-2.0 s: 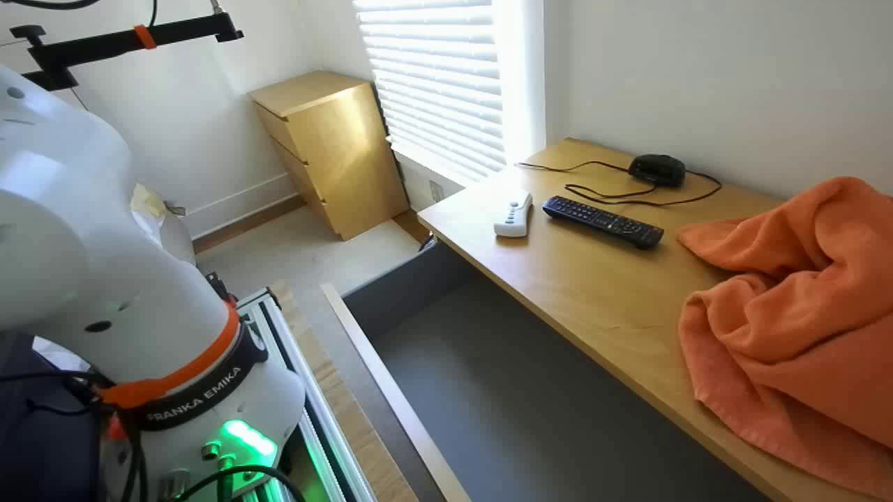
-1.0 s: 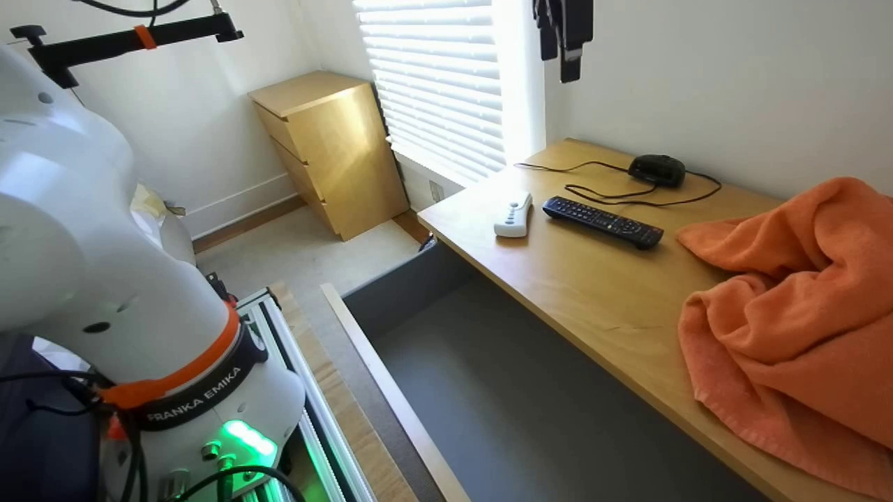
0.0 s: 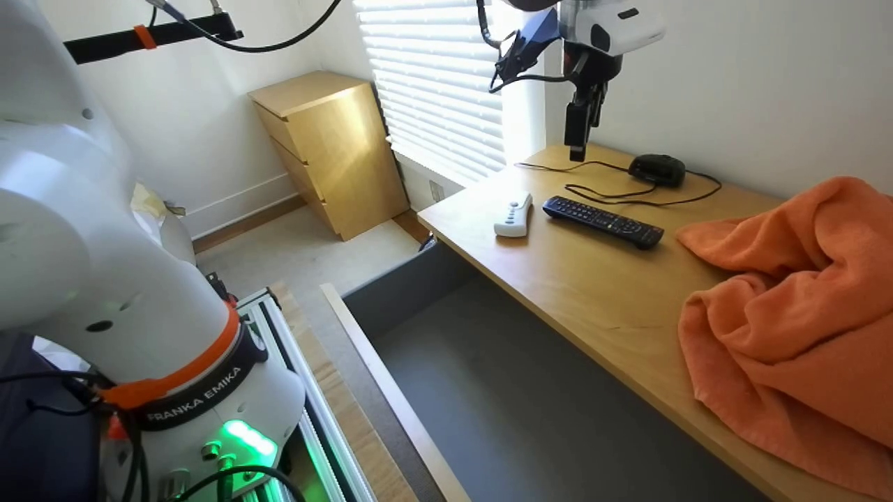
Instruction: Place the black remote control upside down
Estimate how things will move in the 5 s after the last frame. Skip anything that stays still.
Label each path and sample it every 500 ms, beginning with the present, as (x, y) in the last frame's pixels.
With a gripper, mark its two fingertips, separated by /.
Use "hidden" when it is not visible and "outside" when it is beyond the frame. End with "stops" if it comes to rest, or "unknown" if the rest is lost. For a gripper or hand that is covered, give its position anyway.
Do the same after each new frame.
gripper: (578, 160)/(590, 129) (571, 174)/(584, 143) (549, 206)/(566, 179) (554, 213)/(571, 187) (556, 218)/(571, 194) (552, 217)/(561, 203) (554, 217)/(568, 195) (562, 216)/(574, 192) (565, 207)/(577, 181) (543, 218)/(555, 193) (547, 221)/(559, 196)

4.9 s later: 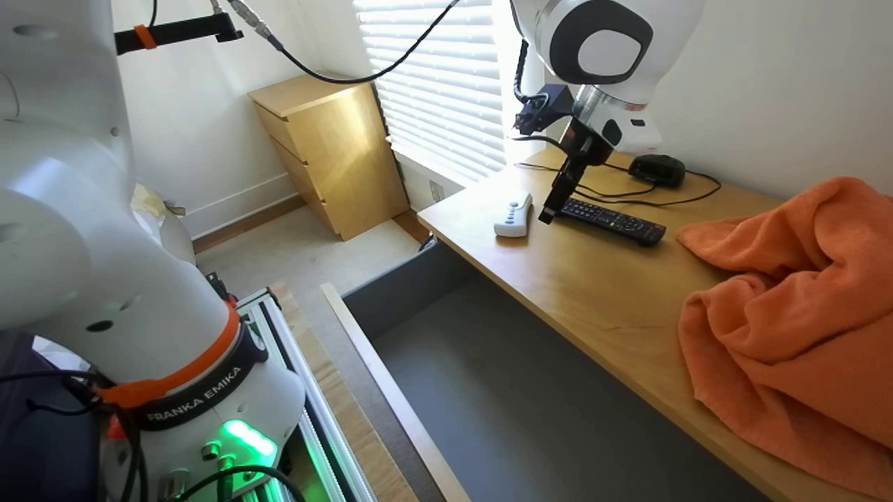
black remote control: (606, 220) (606, 220) (606, 220) (608, 211) (604, 208) (596, 191) (593, 183) (595, 180) (591, 195) (585, 209) (585, 209)
gripper: (545, 222)/(556, 197) (559, 219)/(570, 193) (565, 219)/(574, 194) (564, 218)/(570, 202) (561, 212)/(567, 197) (557, 182)/(566, 165) (567, 161)/(579, 143) (575, 159)/(589, 143) (582, 146)/(600, 131) (583, 145)/(603, 130) (583, 164)/(616, 146)

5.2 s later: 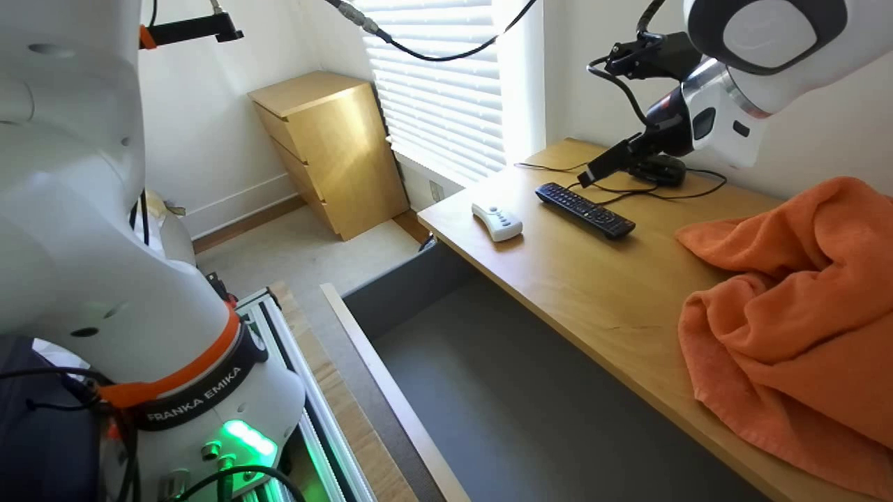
black remote control: (585, 209) (585, 209) (585, 209) (585, 209) (586, 208) (587, 202) (594, 192) (605, 192) (617, 199) (644, 207) (677, 211)
gripper: (582, 185)/(615, 169) (596, 233)/(630, 216) (599, 237)/(632, 218) (603, 245)/(635, 226) (612, 240)/(631, 229) (614, 233)/(632, 222) (625, 215)/(647, 206) (633, 200)/(660, 195) (636, 194)/(669, 194) (662, 181)/(703, 181) (696, 163)/(742, 162)

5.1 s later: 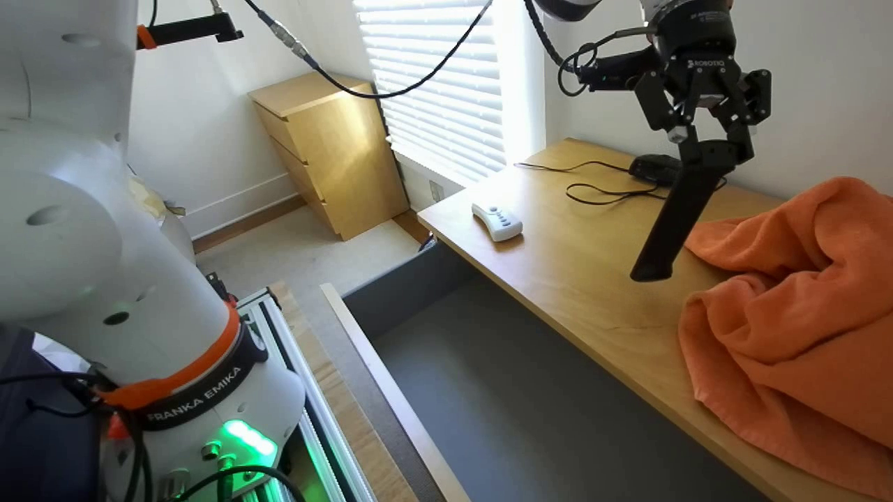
black remote control: (681, 212) (696, 215) (710, 222) (724, 229) (738, 236) (695, 253) (675, 259) stops
gripper: (700, 160)/(746, 159) (712, 135)/(763, 137) (729, 142)/(775, 141) (737, 161)/(777, 157) (740, 161)/(781, 157) (735, 163)/(790, 156) (709, 175)/(777, 169) (701, 176)/(764, 171) (673, 184)/(730, 174) (657, 192)/(714, 179) (624, 203)/(679, 194)

